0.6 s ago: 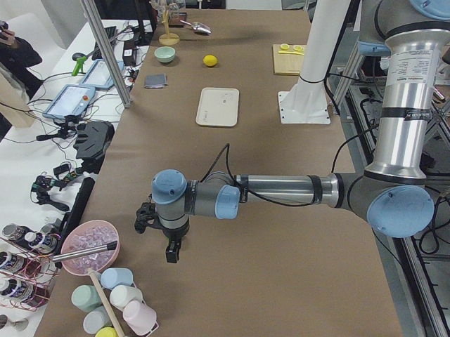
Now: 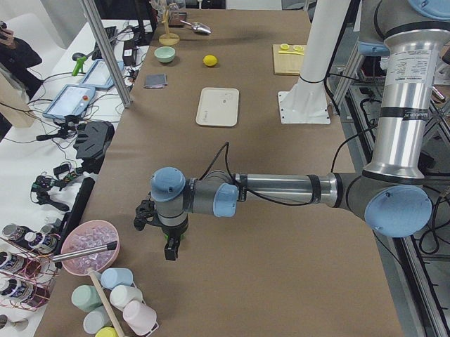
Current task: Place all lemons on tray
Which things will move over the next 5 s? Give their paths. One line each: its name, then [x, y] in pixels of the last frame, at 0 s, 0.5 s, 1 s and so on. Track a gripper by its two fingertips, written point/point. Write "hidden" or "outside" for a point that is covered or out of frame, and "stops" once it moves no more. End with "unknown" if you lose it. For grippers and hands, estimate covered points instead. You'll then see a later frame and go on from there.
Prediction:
yellow lemon: [210, 60] [210, 60] [210, 60] [210, 60] [210, 60] [210, 60] [210, 60] [210, 62] [209, 65] [209, 69] [212, 76]
left gripper: [170, 260]/[173, 249] [168, 262]/[171, 250] [166, 264]/[170, 252] [163, 261]/[166, 250] [159, 257]/[163, 246] [158, 254]/[162, 243] [160, 252]/[163, 241] [161, 250]/[165, 240] [164, 249]/[167, 239] [166, 249]/[169, 238] [165, 241]/[168, 231]
right gripper: outside outside [204, 32]/[204, 28] [205, 41]/[205, 37] [206, 53]/[206, 49] [207, 59]/[207, 55] [209, 62]/[209, 58] [209, 64]/[209, 60] [208, 68]/[209, 64] [207, 71]/[208, 67] [210, 78]/[211, 73]

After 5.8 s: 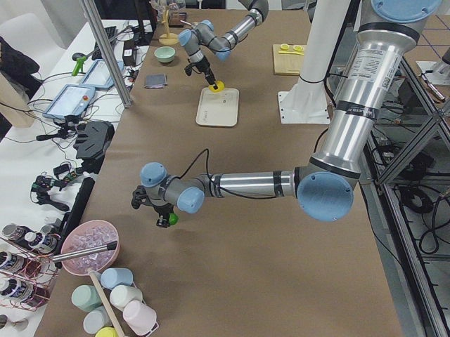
green lemon: [169, 218] [169, 195] [169, 172] hidden hidden hidden hidden hidden hidden hidden hidden
left gripper: [162, 227]/[166, 218] [162, 203]/[167, 195] [162, 179]/[167, 173] [172, 150]/[178, 144] [189, 126]/[195, 121] [202, 117]/[206, 112] [205, 114]/[210, 110] [191, 124]/[197, 118] [170, 144]/[179, 134] [159, 170]/[169, 154] [173, 214]/[180, 198]
right gripper: [215, 88]/[216, 84] [209, 77]/[210, 73] [202, 66]/[203, 62] [208, 53]/[209, 50] [219, 39]/[219, 36] [218, 23]/[219, 20] [218, 15]/[219, 12] outside outside outside outside

